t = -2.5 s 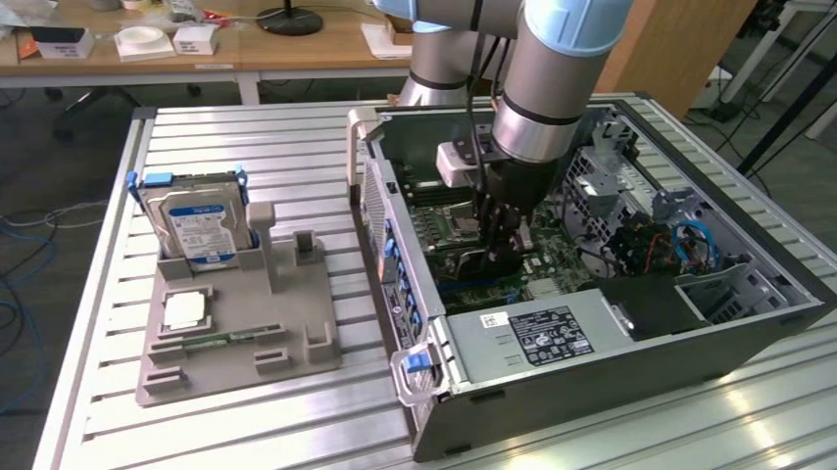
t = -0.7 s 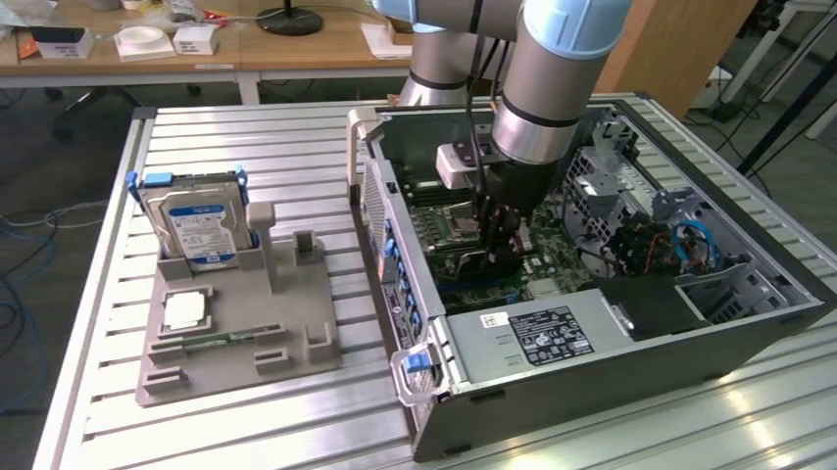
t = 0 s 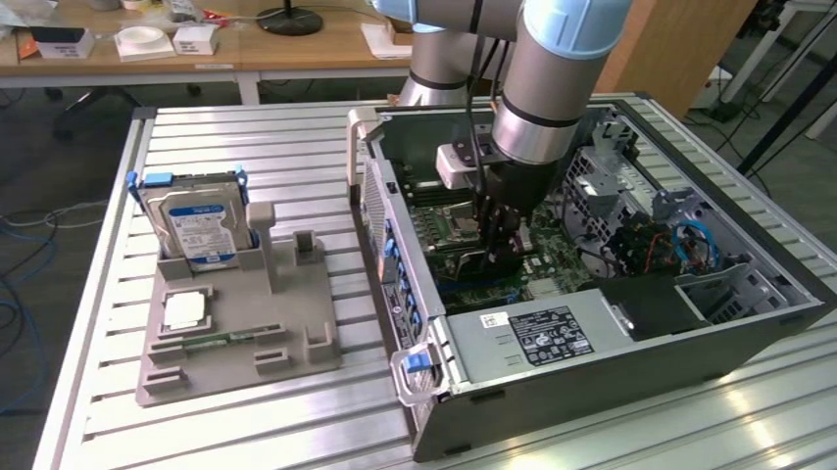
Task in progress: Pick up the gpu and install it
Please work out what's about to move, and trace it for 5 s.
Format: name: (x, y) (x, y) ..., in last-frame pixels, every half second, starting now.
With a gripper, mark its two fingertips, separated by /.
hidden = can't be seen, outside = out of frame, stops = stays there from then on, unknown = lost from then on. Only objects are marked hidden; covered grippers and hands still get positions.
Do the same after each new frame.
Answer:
gripper: (481, 258)/(486, 268) (481, 258)/(486, 268) (481, 258)/(486, 268) (479, 251)/(490, 274) (476, 244)/(493, 278) (476, 241)/(495, 278) (477, 237)/(496, 275) (479, 232)/(498, 270) stops

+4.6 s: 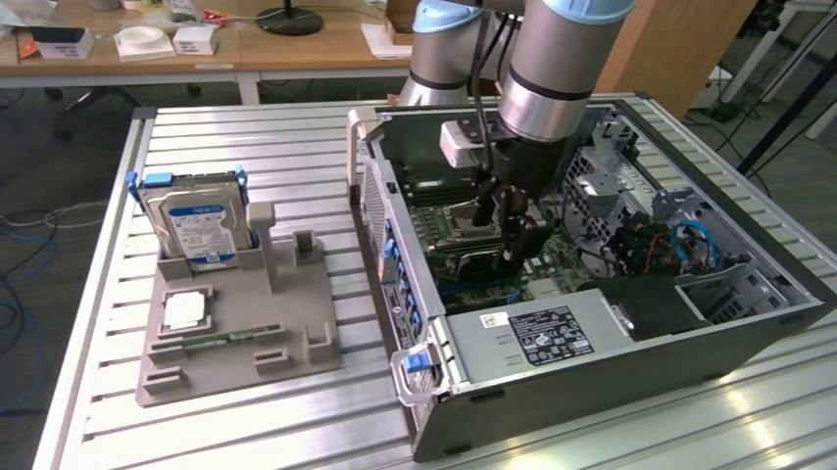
gripper: (480, 228)/(500, 266) (480, 228)/(500, 266) (480, 228)/(500, 265) (483, 235)/(496, 261) (486, 243)/(492, 255) (488, 248)/(489, 250) stops

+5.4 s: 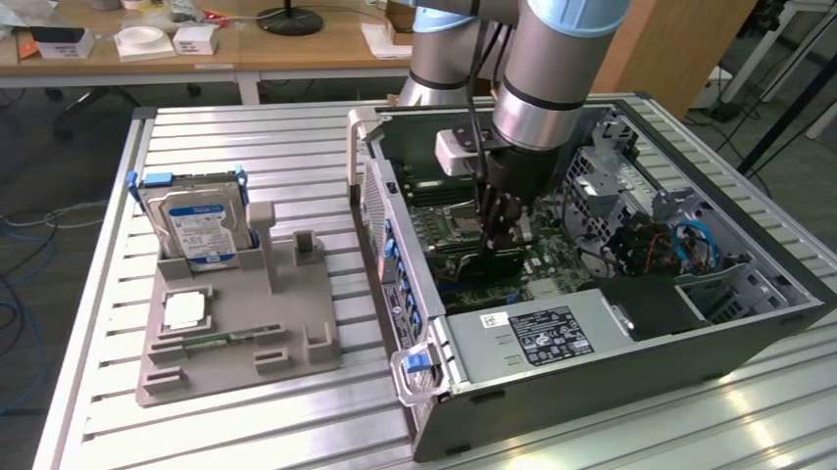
gripper: (483, 255)/(483, 255) (477, 256)/(478, 256) (473, 256)/(473, 257) (472, 257)/(472, 257) (472, 257)/(472, 257) (474, 250)/(474, 250) (476, 241)/(476, 241) (477, 232)/(477, 232) (475, 228)/(475, 228) (472, 228)/(472, 229) (456, 232)/(457, 232)

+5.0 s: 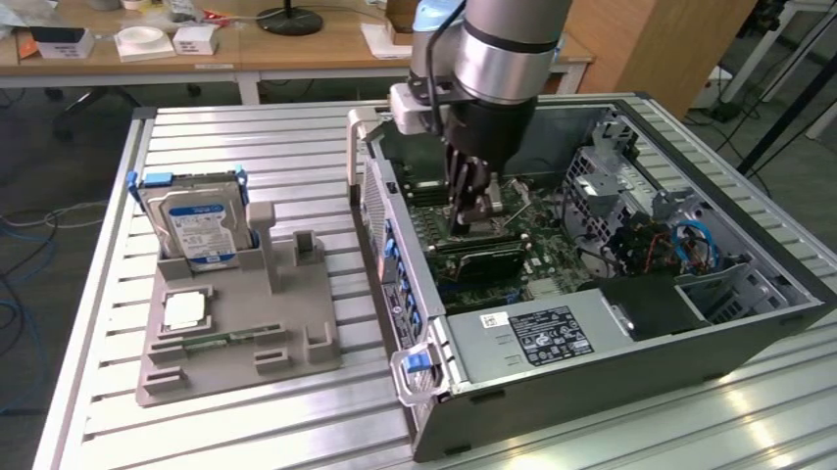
gripper: (456, 232)/(457, 232) (440, 236)/(440, 236) (437, 238)/(437, 238) (434, 241)/(434, 241) (433, 241)/(433, 241) (423, 242)/(424, 242) stops

